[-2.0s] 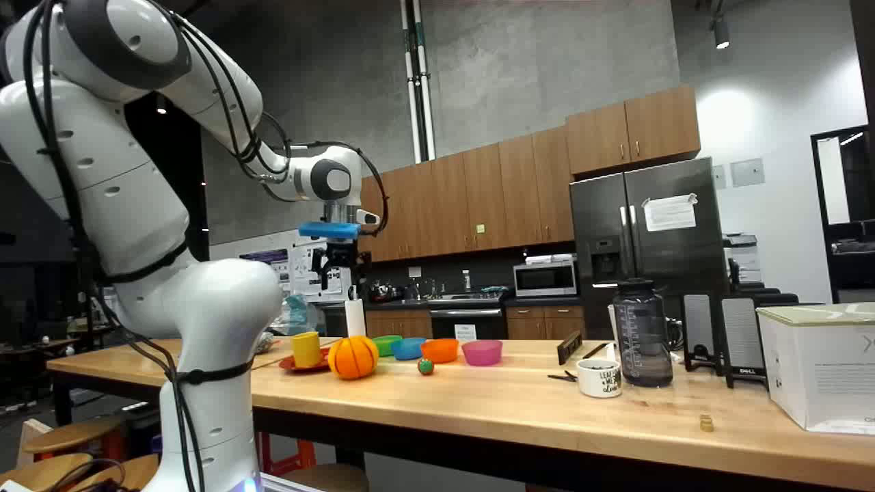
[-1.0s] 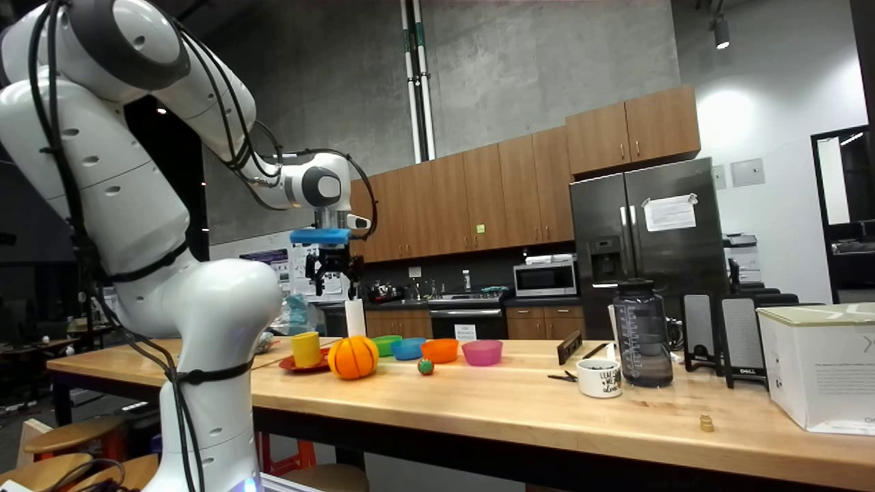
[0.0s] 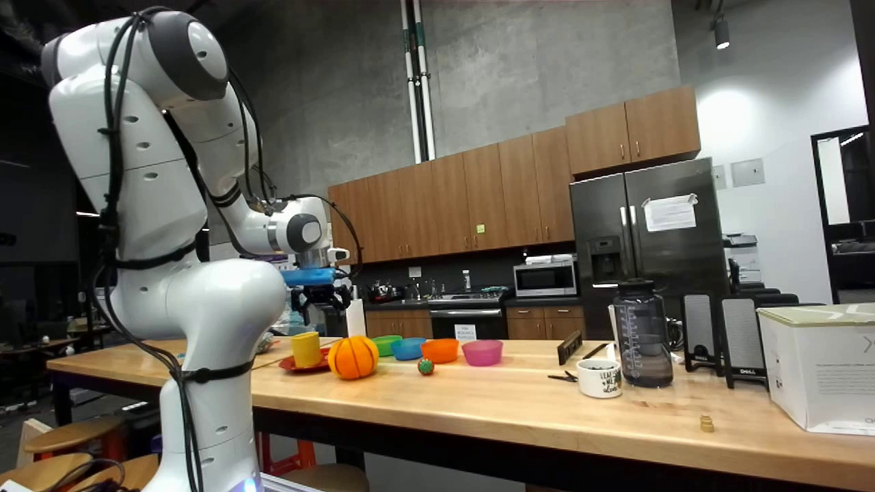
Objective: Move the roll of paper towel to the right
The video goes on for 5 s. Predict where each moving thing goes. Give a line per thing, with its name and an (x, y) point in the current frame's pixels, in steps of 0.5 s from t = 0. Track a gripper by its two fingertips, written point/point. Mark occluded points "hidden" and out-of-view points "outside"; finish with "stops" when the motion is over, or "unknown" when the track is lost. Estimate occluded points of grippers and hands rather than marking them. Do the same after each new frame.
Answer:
gripper: (341, 325)/(310, 327) (335, 321)/(306, 324) (341, 315)/(312, 318) (343, 316)/(314, 319) (349, 319)/(321, 323) (359, 321)/(333, 325) (363, 315)/(337, 319) (360, 324)/(344, 326) (362, 324)/(347, 326) (365, 316)/(350, 318) (365, 301)/(350, 303)

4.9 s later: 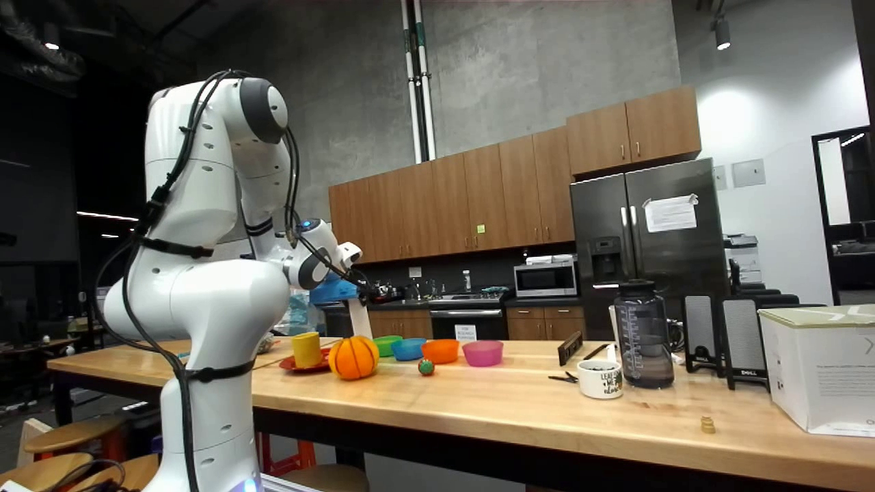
white paper towel roll: (361, 323) (366, 314) (371, 305) (377, 297) (394, 299) (410, 301) (424, 302) (433, 299) (447, 299) stops
gripper: (364, 305)/(349, 307) (378, 291)/(363, 296) (378, 276)/(363, 283) (380, 284)/(364, 291) (398, 287)/(382, 295) (417, 290)/(400, 297) (433, 290)/(416, 296) (443, 288)/(426, 293) (458, 287)/(441, 292) stops

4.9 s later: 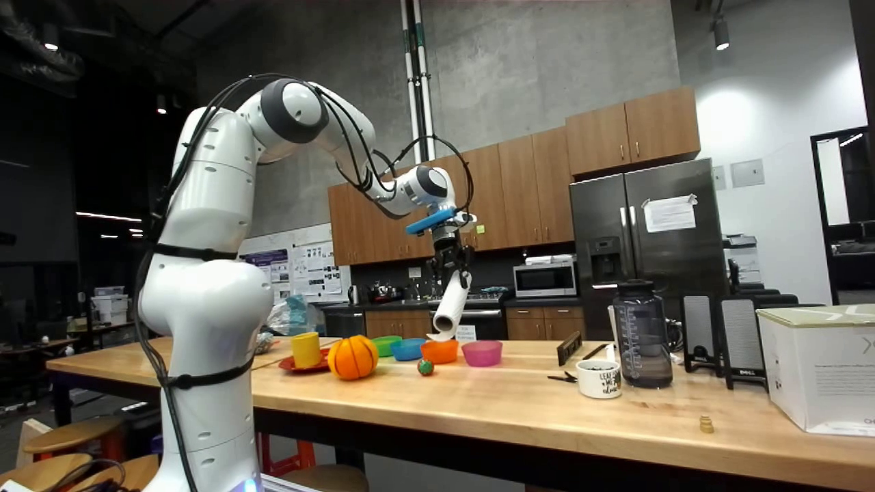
white paper towel roll: (453, 301) (453, 301) (455, 302) (471, 303) (491, 306) (503, 311) (513, 317) (521, 324) (526, 333) (523, 342) (522, 341)
gripper: (464, 288)/(448, 294) (464, 289)/(448, 294) (465, 290)/(448, 295) (479, 292)/(463, 298) (504, 287)/(488, 295) (513, 292)/(498, 300) (521, 301)/(506, 308) (529, 308)/(514, 315) (535, 315)/(520, 322) (533, 324)/(518, 331) (531, 326)/(517, 333)

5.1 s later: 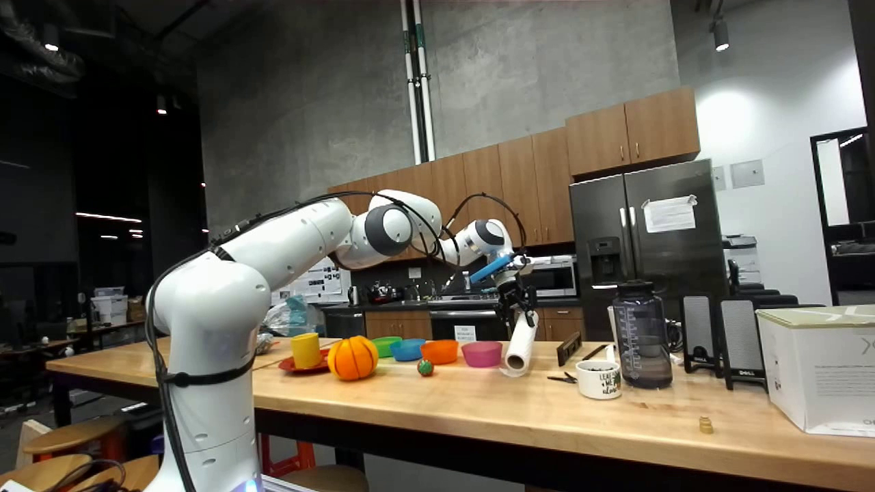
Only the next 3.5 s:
white paper towel roll: (522, 340) (522, 341) (525, 358) stops
gripper: (531, 325)/(516, 332) (531, 324)/(516, 331) (534, 321)/(512, 332) (535, 319)/(510, 331) (533, 318)/(508, 330) (529, 309)/(504, 321) (523, 300)/(495, 311) (518, 303)/(488, 312)

